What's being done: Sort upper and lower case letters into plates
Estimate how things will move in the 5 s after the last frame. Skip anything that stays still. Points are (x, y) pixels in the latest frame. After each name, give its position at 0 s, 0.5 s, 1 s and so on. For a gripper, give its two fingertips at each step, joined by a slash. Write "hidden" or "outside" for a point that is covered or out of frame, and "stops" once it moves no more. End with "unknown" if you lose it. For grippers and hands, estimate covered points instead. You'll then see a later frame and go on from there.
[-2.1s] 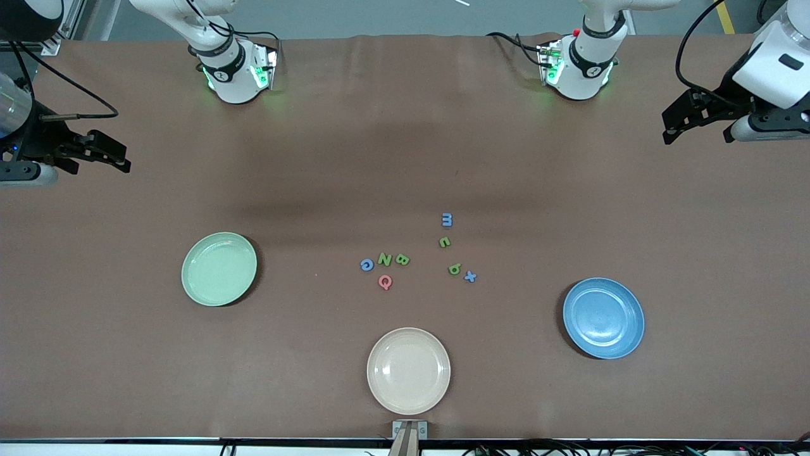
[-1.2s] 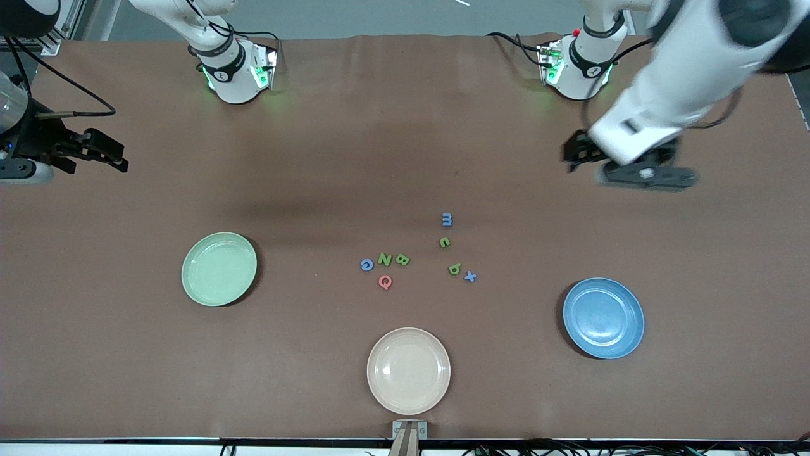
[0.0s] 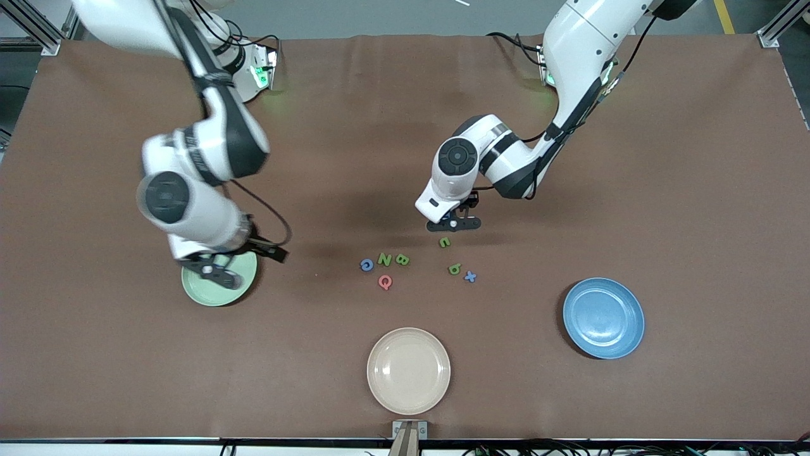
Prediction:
blue letter G: (367, 265) (367, 265) hidden hidden hidden hidden hidden hidden hidden (232, 255) (232, 255)
robot's left gripper: (433, 211)/(459, 209) (436, 217)/(459, 216) (444, 222)/(452, 222) (461, 246)/(470, 245) (547, 289)/(556, 288) (600, 302)/(610, 302) (595, 309)/(622, 309) (526, 301)/(562, 297) (471, 282)/(496, 270) (464, 281)/(483, 268) (460, 280)/(476, 268)
robot's right gripper: (247, 240)/(281, 256) (327, 249)/(351, 268) (350, 256)/(368, 272) (356, 257)/(371, 271) (338, 268)/(347, 276) (249, 268)/(261, 273) (219, 254)/(229, 258) (215, 252)/(240, 259) (286, 250)/(315, 264) (347, 265)/(376, 278) (367, 274)/(396, 285)

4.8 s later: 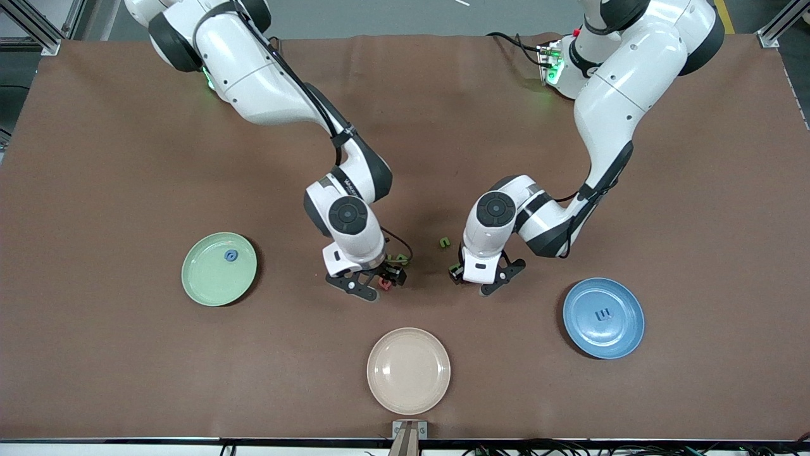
red letter Q: (385, 281) (385, 281) hidden hidden hidden hidden (215, 261) hidden hidden hidden (215, 261)
robot's left gripper: (461, 281)/(478, 268) (462, 281)/(476, 270) (474, 290)/(481, 284) (539, 315)/(549, 310) (602, 311)/(613, 308) (567, 309)/(599, 300) (476, 281)/(508, 269) (446, 271)/(473, 253) (450, 272)/(471, 253) (450, 278)/(468, 261) (451, 279)/(464, 265)
robot's right gripper: (365, 270)/(395, 282) (369, 275)/(394, 284) (373, 278)/(389, 284) (332, 293)/(345, 297) (234, 279)/(248, 280) (193, 261)/(206, 260) (206, 256)/(222, 255) (218, 256)/(251, 259) (309, 247)/(338, 261) (359, 251)/(388, 264) (363, 252)/(392, 263)

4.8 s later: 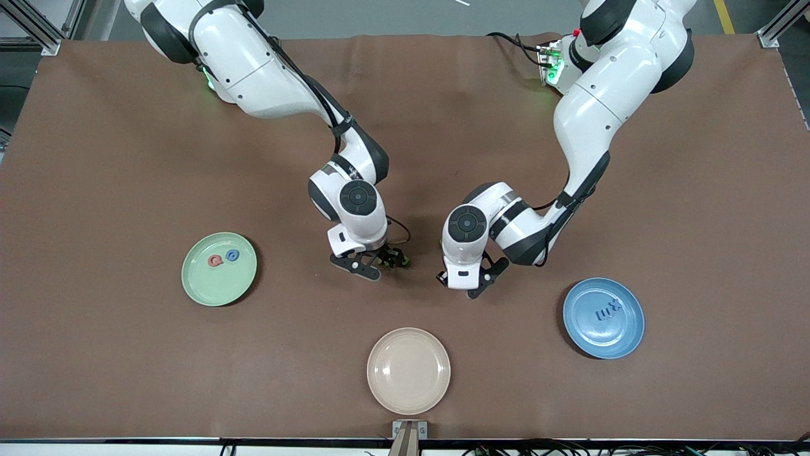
robot's left gripper: (451, 279)/(466, 264) (447, 276)/(459, 265) (450, 273)/(452, 271) (506, 306)/(509, 304) (585, 311)/(589, 310) (599, 311)/(617, 309) (533, 295)/(568, 287) (467, 268)/(499, 259) (444, 256)/(467, 251) (436, 253)/(457, 246) (432, 247)/(449, 240)
robot's right gripper: (362, 252)/(391, 263) (367, 256)/(390, 264) (367, 263)/(377, 267) (300, 283)/(312, 286) (231, 280)/(243, 281) (232, 268)/(246, 268) (243, 263)/(275, 268) (344, 241)/(374, 255) (375, 250)/(402, 267) (388, 252)/(409, 264) (393, 251)/(410, 261)

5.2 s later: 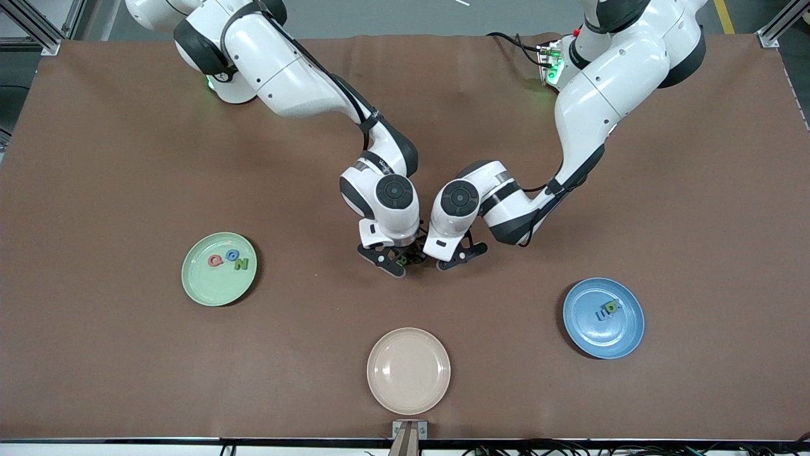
green letter B: (402, 260) (386, 272) hidden hidden (227, 279) stops
robot's left gripper: (433, 245)/(447, 238) (439, 248)/(447, 244) (482, 282)/(490, 279) (560, 299)/(570, 297) (583, 303)/(602, 300) (617, 311)/(660, 306) (640, 265)/(692, 260) (658, 196)/(714, 195) (670, 161)/(725, 160) (680, 161)/(736, 158) (683, 160)/(739, 158)
robot's right gripper: (399, 253)/(409, 259) (375, 270)/(385, 276) (278, 281)/(290, 284) (209, 277)/(221, 277) (214, 273)/(227, 273) (198, 270)/(231, 270) (132, 238)/(173, 239) (83, 219)/(130, 221) (90, 214)/(137, 215) (87, 212)/(134, 211) (77, 192)/(126, 192)

